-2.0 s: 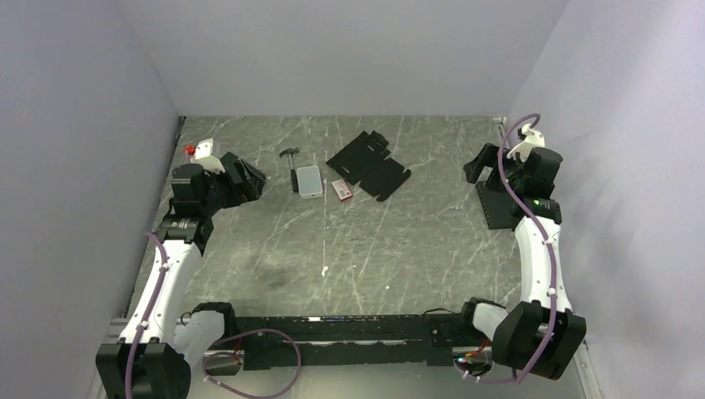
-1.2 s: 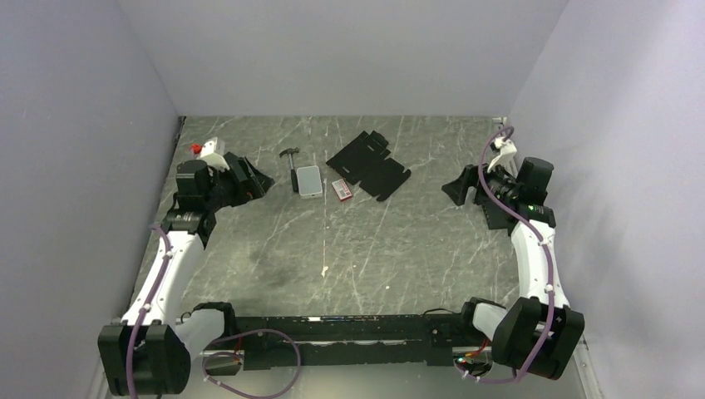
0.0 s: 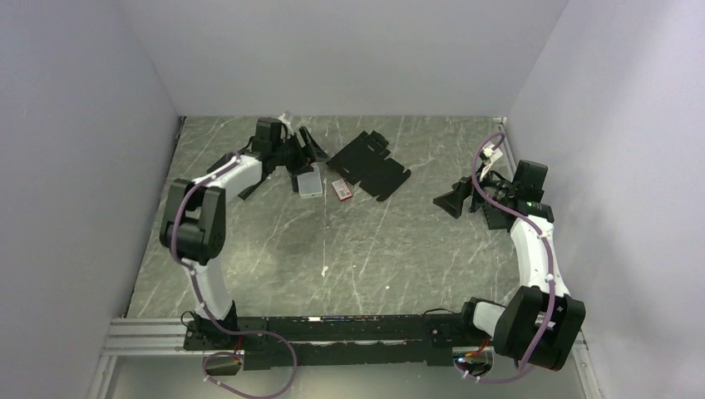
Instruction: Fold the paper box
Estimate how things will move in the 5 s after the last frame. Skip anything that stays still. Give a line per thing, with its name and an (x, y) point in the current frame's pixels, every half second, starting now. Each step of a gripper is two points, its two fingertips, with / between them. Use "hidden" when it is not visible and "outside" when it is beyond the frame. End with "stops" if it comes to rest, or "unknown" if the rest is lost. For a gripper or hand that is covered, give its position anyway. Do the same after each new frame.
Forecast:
black cardboard box blank: (369, 165) (369, 165) (369, 165) (368, 165) (368, 165) (365, 172) (370, 169) (376, 169) (377, 179) (376, 195) (375, 201)
robot's left gripper: (313, 169)/(329, 158) (330, 173)/(343, 165) (335, 174)/(339, 171) (337, 173)/(337, 173) (333, 162)/(333, 162) (327, 180)/(327, 180) (332, 176)/(332, 176) (334, 181)/(334, 181) (301, 182)/(324, 185) (310, 183)/(330, 198) (328, 186)/(342, 199)
robot's right gripper: (435, 199)/(453, 186) (433, 200)/(451, 186) (432, 201)/(450, 186) (430, 202)/(446, 187) (424, 204)/(439, 188) (405, 209)/(417, 204) (398, 194)/(405, 196) (399, 192)/(399, 192) (405, 185)/(405, 185) (406, 207)/(406, 207) (406, 210)/(406, 210)

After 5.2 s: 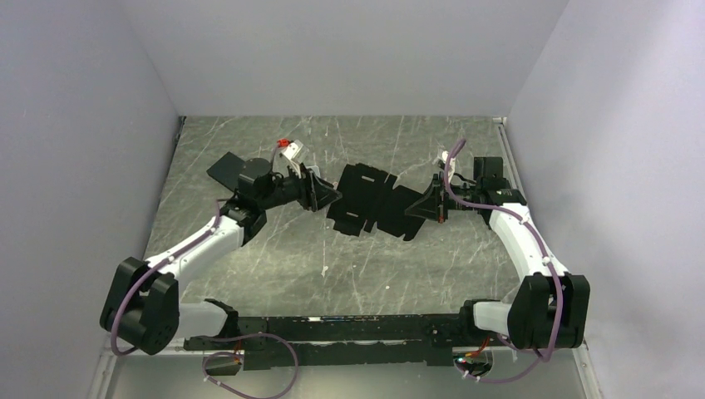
robot's left gripper: (333, 187)/(341, 194) (340, 189)/(340, 189) (347, 193)/(347, 193) (351, 197)/(351, 197) (350, 199)/(350, 199) (347, 196)/(355, 197) (312, 186)/(327, 190) (330, 197)/(340, 204) (342, 193)/(344, 194) (339, 195)/(344, 197) (336, 187)/(344, 192)
robot's right gripper: (406, 210)/(406, 210) (406, 207)/(406, 206) (404, 200)/(405, 198) (392, 206)/(396, 201) (398, 200)/(399, 200) stops

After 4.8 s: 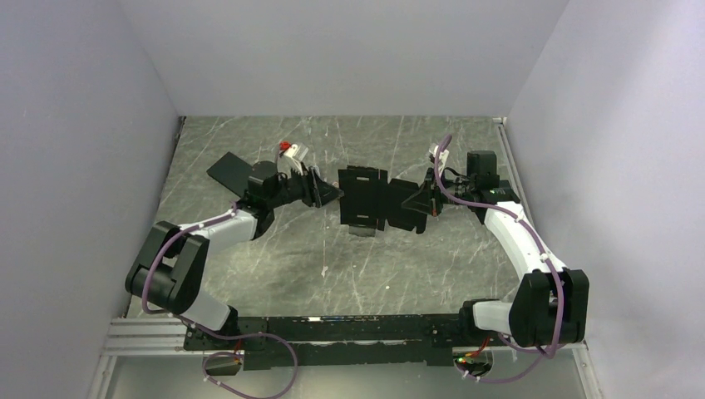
robot's left gripper: (335, 188)/(343, 192) (341, 186)/(343, 188) (347, 186)/(347, 186) (348, 190)/(348, 190) (355, 191)/(355, 191) (351, 193)/(351, 193) (352, 197)/(352, 197) (348, 195)/(348, 195) (346, 190)/(346, 190) (350, 189)/(354, 190) (329, 184)/(339, 186)
robot's right gripper: (403, 203)/(403, 203) (401, 204)/(402, 203) (397, 205)/(397, 205) (396, 204)/(397, 203) (398, 203)/(399, 202) (386, 213)/(391, 207) (383, 227)/(384, 212) (398, 219)/(399, 202) (398, 198)/(400, 195) (406, 189)/(407, 189) (411, 187)/(412, 187)

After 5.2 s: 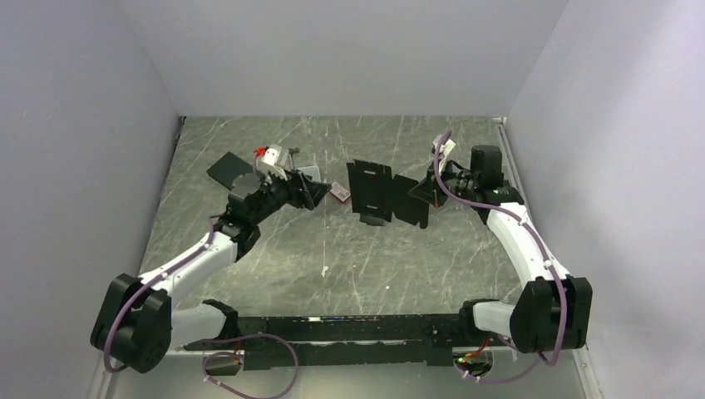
black cardboard box blank: (384, 194) (382, 197) (379, 200) (377, 203) (378, 203) (378, 202) (375, 200) (373, 199) (373, 199) (370, 196) (362, 193)
robot's left gripper: (311, 178)/(330, 185) (310, 188)/(321, 196) (328, 199)/(334, 208) (336, 197)/(340, 207) (345, 199)/(349, 210) (351, 201)/(353, 214) (353, 198)/(357, 214) (353, 197)/(358, 217) (346, 187)/(352, 191) (349, 191)/(349, 191) (335, 193)/(335, 193)
robot's right gripper: (410, 191)/(410, 191) (406, 197)/(406, 196) (405, 197)/(405, 196) (404, 191)/(404, 191) (402, 189)/(402, 189) (401, 190)/(401, 190) (401, 190)/(401, 190) (401, 189)/(401, 189) (401, 189)/(401, 189) (399, 198)/(403, 187) (427, 169)/(437, 145)

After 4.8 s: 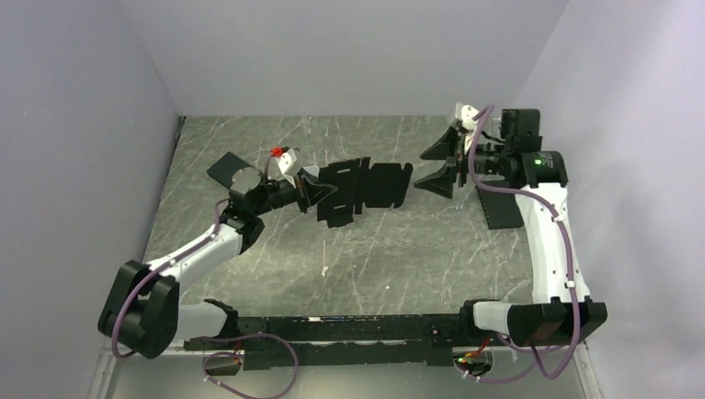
black cardboard box blank: (361, 188) (365, 202) (364, 206) (363, 207) (361, 208) (361, 207) (361, 203) (360, 200) (361, 198) (364, 198) (368, 201)
robot's left gripper: (336, 187)/(336, 187) (336, 200)/(336, 200) (341, 196)/(341, 196) (350, 197)/(350, 197) (352, 197)/(352, 197) (356, 196)/(356, 196) (355, 193)/(355, 193) (357, 190)/(357, 190) (360, 190)/(360, 190) (363, 191)/(363, 191) (366, 194)/(366, 194)
robot's right gripper: (415, 183)/(420, 157) (406, 172)/(413, 150) (385, 210)/(382, 181) (378, 212)/(375, 188) (378, 216)/(374, 190) (375, 213)/(372, 189) (371, 208)/(371, 187) (368, 201)/(370, 185) (367, 198)/(369, 185) (371, 195)/(373, 187) (376, 199)/(376, 193)

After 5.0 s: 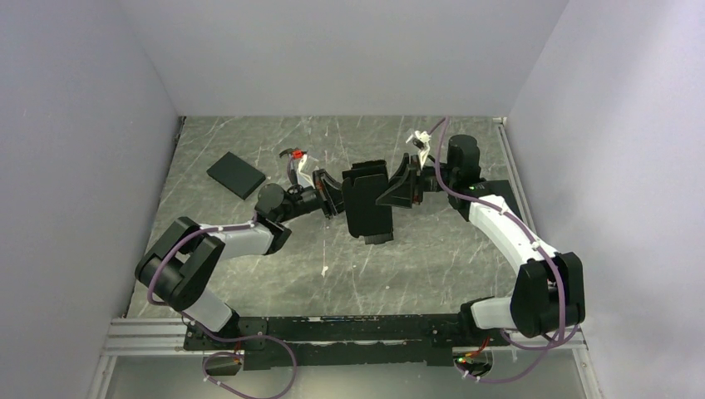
black cardboard box blank: (368, 202) (368, 201) (367, 197) (367, 190) (366, 185) (372, 178) (375, 176) (369, 182) stops
robot's left gripper: (366, 195)/(366, 195) (364, 193)/(364, 193) (362, 190)/(362, 190) (352, 186)/(352, 186) (349, 183)/(349, 183) (342, 183)/(352, 186) (304, 184)/(322, 186) (313, 192)/(324, 194) (327, 184)/(334, 189) (333, 183)/(336, 185) (328, 181)/(336, 182)
robot's right gripper: (377, 199)/(376, 194) (380, 201)/(379, 191) (387, 206)/(387, 185) (391, 208)/(390, 185) (390, 190)/(391, 185) (397, 178)/(397, 178) (406, 176)/(406, 176) (401, 181)/(401, 181) stops

